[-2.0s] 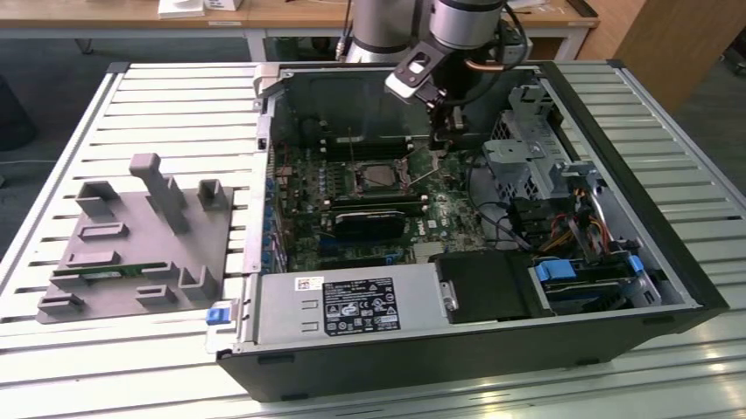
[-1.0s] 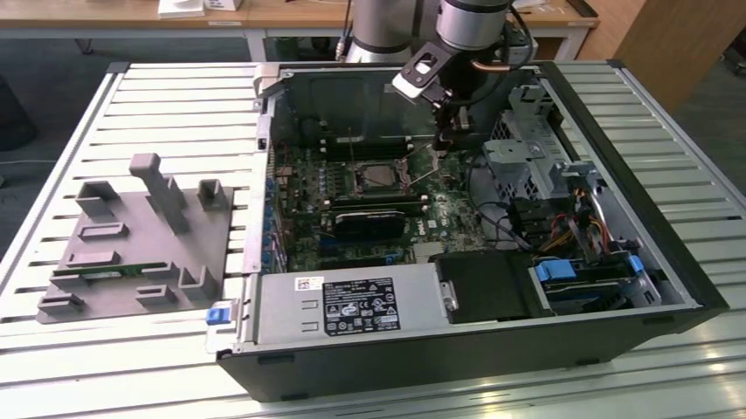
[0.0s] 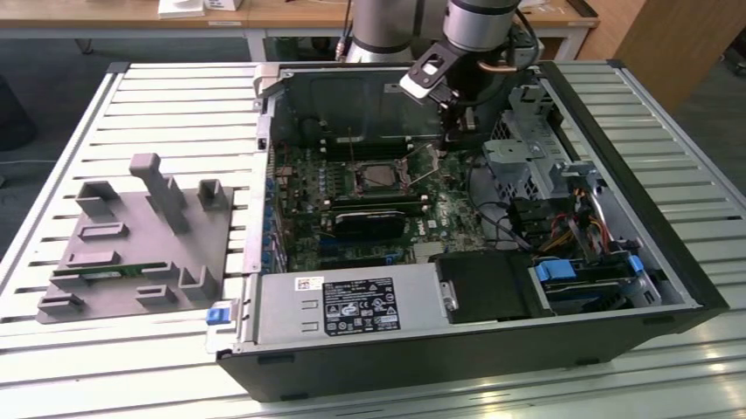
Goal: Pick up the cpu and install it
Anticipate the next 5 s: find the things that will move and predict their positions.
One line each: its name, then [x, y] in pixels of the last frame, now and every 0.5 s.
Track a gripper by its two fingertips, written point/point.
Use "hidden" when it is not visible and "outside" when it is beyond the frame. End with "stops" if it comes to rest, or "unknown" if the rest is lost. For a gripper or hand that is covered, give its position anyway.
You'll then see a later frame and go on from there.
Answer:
metal CPU socket load plate: [420, 164] [420, 164] [420, 164] [420, 164] [419, 164] [416, 163] [413, 162] [410, 162] [407, 161] stops
gripper: [447, 162]/[447, 162] [448, 163]/[448, 163] [448, 166]/[448, 165] [448, 167]/[448, 167] [448, 166]/[448, 166] [445, 166]/[445, 165] [440, 166]/[440, 166] [435, 167]/[435, 166] [429, 167]/[429, 167] [424, 168]/[424, 167] [418, 168]/[418, 168]

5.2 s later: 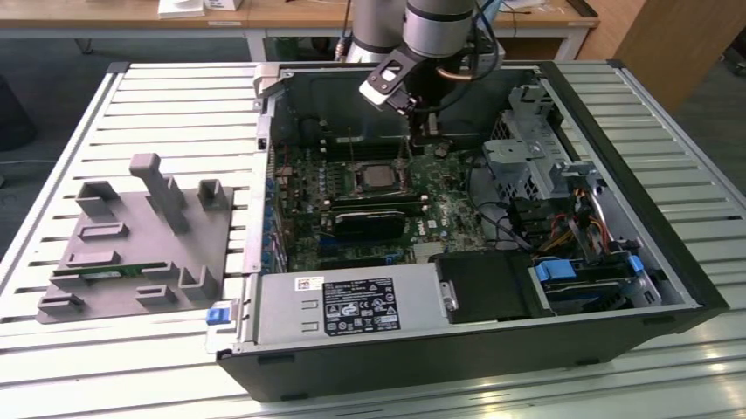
metal CPU socket load plate: [402, 161] [394, 162] [379, 176] stops
gripper: [416, 168]/[416, 168] [412, 169]/[412, 169] [408, 170]/[408, 169] [405, 171]/[405, 171] [402, 172]/[402, 172] [400, 173]/[400, 173] [397, 174]/[397, 173] [393, 174]/[393, 174] [389, 174]/[389, 174] [385, 175]/[385, 174] [382, 175]/[382, 175]

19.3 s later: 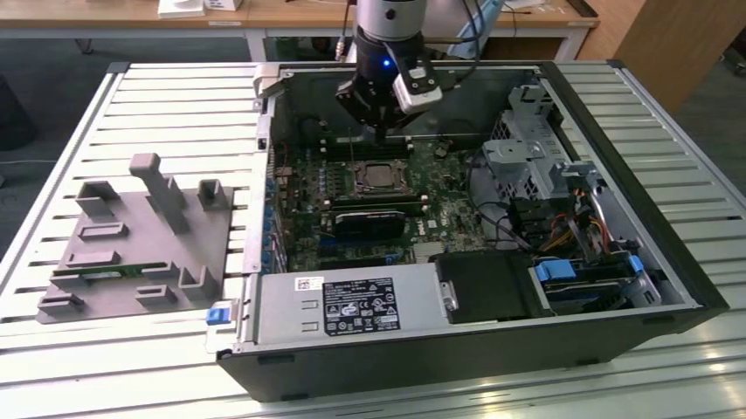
gripper: [380, 161]/[380, 161] [380, 161]/[380, 161] [378, 161]/[378, 161] [366, 163]/[365, 163] [357, 164]/[357, 164] [350, 165]/[350, 165] [346, 164]/[346, 164] [344, 161]/[344, 161] [343, 157]/[343, 157] [344, 155]/[344, 155] [352, 155]/[351, 155]

